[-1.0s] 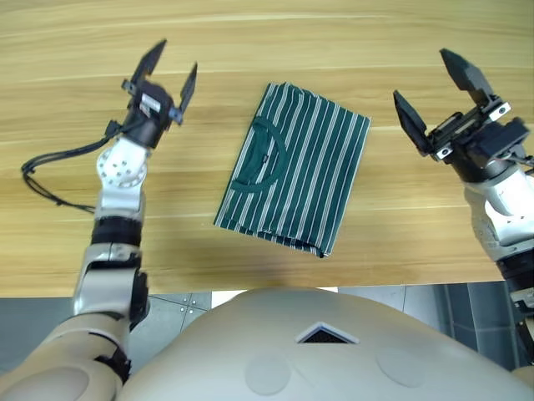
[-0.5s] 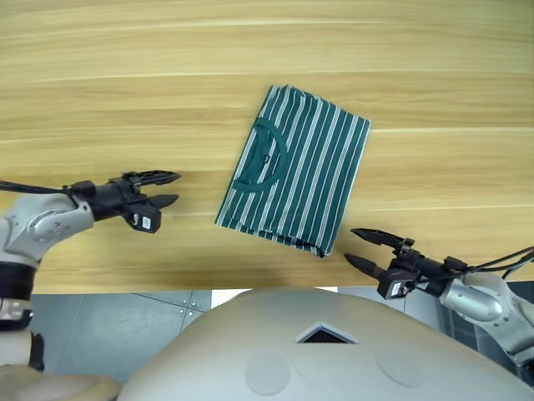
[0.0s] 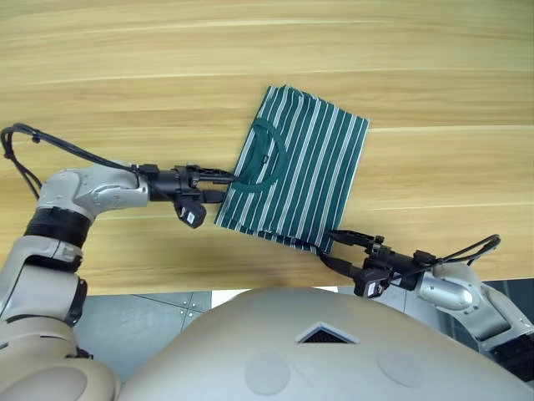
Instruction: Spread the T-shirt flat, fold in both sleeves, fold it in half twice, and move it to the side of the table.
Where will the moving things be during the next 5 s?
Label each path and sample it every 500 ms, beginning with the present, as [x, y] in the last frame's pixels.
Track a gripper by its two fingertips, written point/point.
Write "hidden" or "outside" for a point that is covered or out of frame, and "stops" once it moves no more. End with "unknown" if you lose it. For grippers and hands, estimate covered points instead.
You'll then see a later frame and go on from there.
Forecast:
green striped T-shirt: [294, 170] [295, 163] [296, 163] [297, 159] [298, 156] [297, 162] [298, 162] [300, 128] [301, 106] [299, 101] [299, 101]
left gripper: [238, 178]/[230, 196] [219, 200]/[213, 218] [244, 202]/[236, 220] [243, 200]/[238, 212] [242, 198]/[240, 204] [247, 211]/[246, 215] [253, 209]/[252, 213] [252, 138]/[254, 141] [243, 72]/[251, 80] [222, 14]/[242, 34] [125, 58]/[150, 62]
right gripper: [326, 233]/[318, 255] [333, 221]/[325, 246] [330, 220]/[325, 245] [329, 219]/[326, 236] [328, 219]/[328, 227] [341, 218]/[340, 225] [356, 202]/[353, 208] [361, 124]/[358, 129] [363, 59]/[355, 70] [361, 16]/[341, 43] [300, 47]/[286, 74]

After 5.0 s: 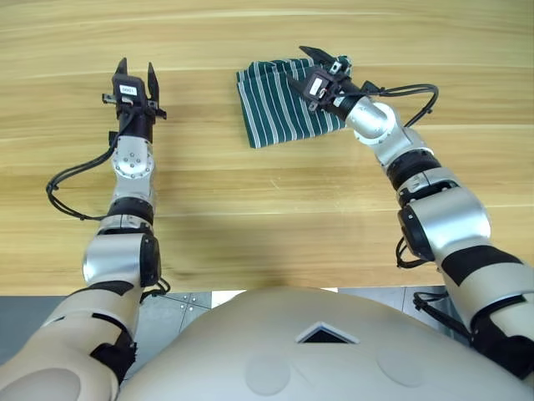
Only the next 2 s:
green striped T-shirt: [299, 101] [335, 84] [467, 112] [523, 140] [526, 143]
left gripper: [125, 58]/[150, 62] [112, 85]/[138, 86] [98, 107]/[121, 103] [125, 103]/[148, 99] [189, 74]/[212, 75]
right gripper: [300, 47]/[286, 74] [372, 58]/[367, 63] [479, 85]/[474, 89] outside [348, 47]/[321, 56]

